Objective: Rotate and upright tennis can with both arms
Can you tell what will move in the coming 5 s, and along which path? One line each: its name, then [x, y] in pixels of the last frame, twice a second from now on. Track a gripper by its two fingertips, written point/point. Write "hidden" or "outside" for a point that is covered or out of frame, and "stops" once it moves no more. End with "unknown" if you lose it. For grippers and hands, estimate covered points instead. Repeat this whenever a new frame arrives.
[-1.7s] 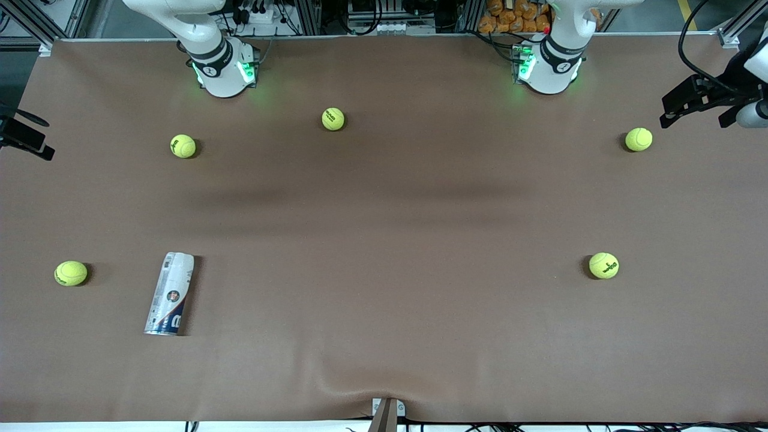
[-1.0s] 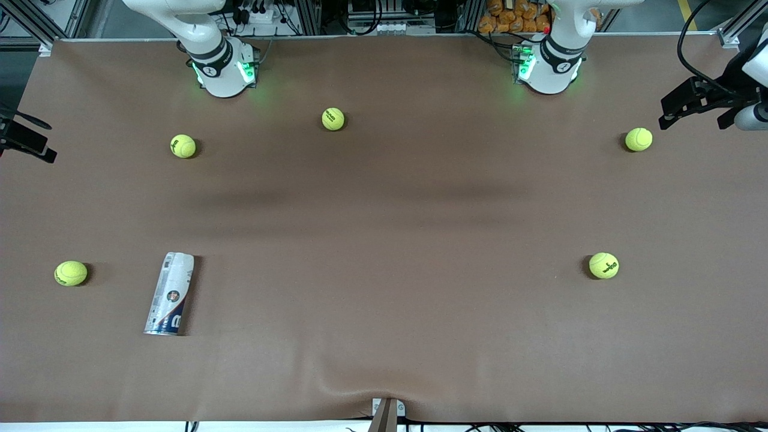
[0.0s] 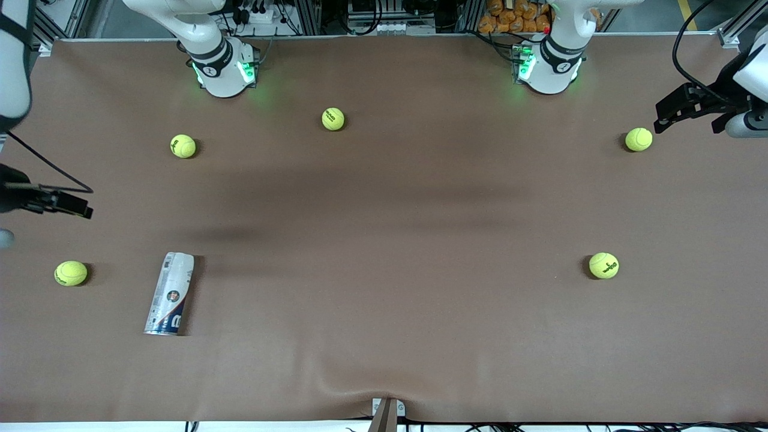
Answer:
robot's right gripper: [45, 209]/[89, 214] [69, 238]/[110, 241] [94, 259]/[133, 260] [116, 271]/[152, 271] [133, 279]/[168, 279] [148, 287]/[180, 287] [154, 285]/[185, 286] [155, 288]/[187, 289] [157, 288]/[188, 289] [161, 289]/[188, 288] [164, 296]/[184, 293]

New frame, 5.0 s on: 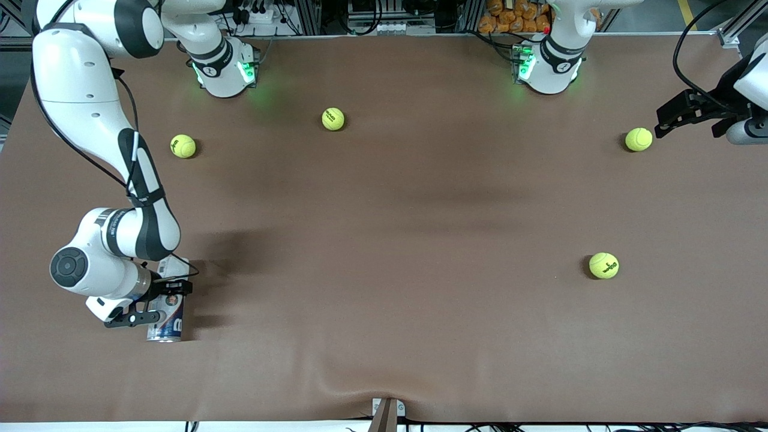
white and blue tennis can: [169, 300] [190, 308] [243, 293] [318, 263] [376, 242] [382, 244] [384, 245] [384, 248] stops
robot's left gripper: [659, 134]/[711, 133] [659, 134]/[712, 133] [668, 135]/[720, 132] [665, 137]/[717, 135] [654, 154]/[703, 152] [617, 181]/[659, 181] [569, 200]/[602, 199] [531, 226]/[557, 222] [501, 241]/[518, 232] [462, 260]/[471, 247] [434, 265]/[441, 252]
robot's right gripper: [164, 295]/[185, 293] [170, 307]/[192, 299] [241, 303]/[258, 286] [322, 273]/[330, 253] [371, 257]/[371, 239] [381, 258]/[379, 241] [378, 262]/[377, 243] [379, 263]/[379, 243] [384, 264]/[384, 238] [389, 259]/[390, 232] [363, 254]/[374, 225]

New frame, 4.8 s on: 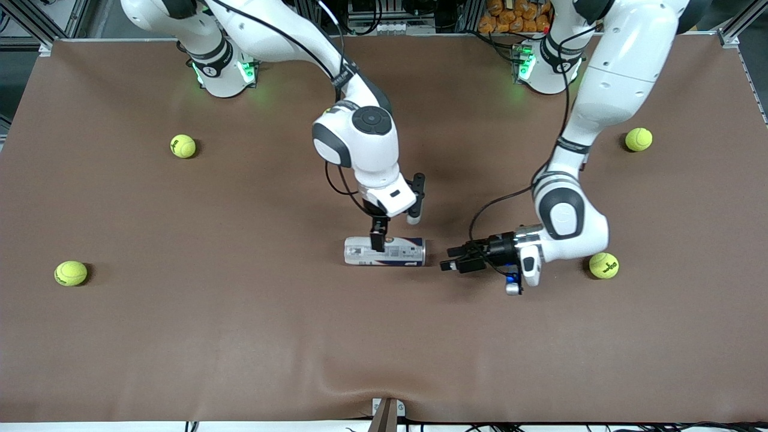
white and blue tennis can: [384, 252] [384, 252] [384, 252] [384, 252] [384, 252] [384, 253] [386, 253] [375, 240] [362, 227] [373, 217] [382, 215]
robot's left gripper: [441, 267]/[447, 254] [431, 259]/[439, 247] [425, 255]/[432, 246] [421, 261]/[426, 253] [408, 256]/[412, 251] [407, 262]/[407, 262] [409, 260]/[410, 260] [389, 246]/[390, 246] [366, 231]/[367, 231] [372, 216]/[373, 216] [370, 209]/[371, 209]
robot's right gripper: [380, 251]/[386, 222] [311, 275]/[337, 248] [222, 288]/[260, 265] [194, 269]/[232, 252] [190, 256]/[227, 242] [117, 226]/[156, 218] [65, 184]/[106, 179] [21, 151]/[68, 153] [9, 149]/[60, 152] [11, 155]/[63, 156] [9, 158]/[61, 160]

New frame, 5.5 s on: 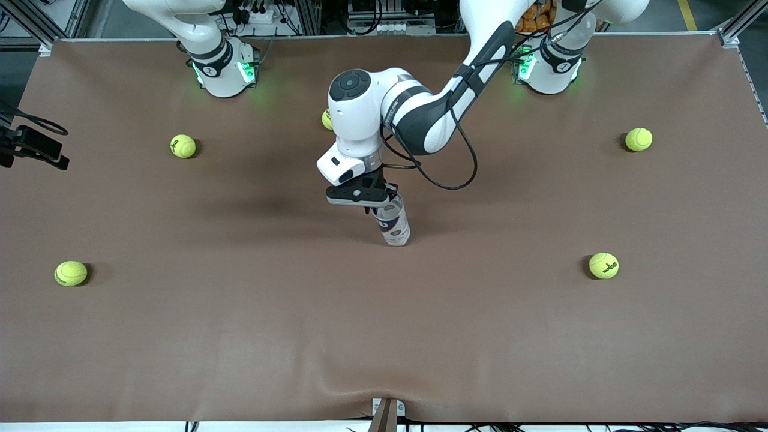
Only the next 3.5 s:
robot's left gripper: [368, 210]/[373, 211] [352, 208]/[384, 210] [375, 212]/[418, 211] [505, 212]/[556, 201] [653, 198]/[708, 191] [656, 179]/[705, 173] [635, 153]/[684, 154] [640, 147]/[691, 147]

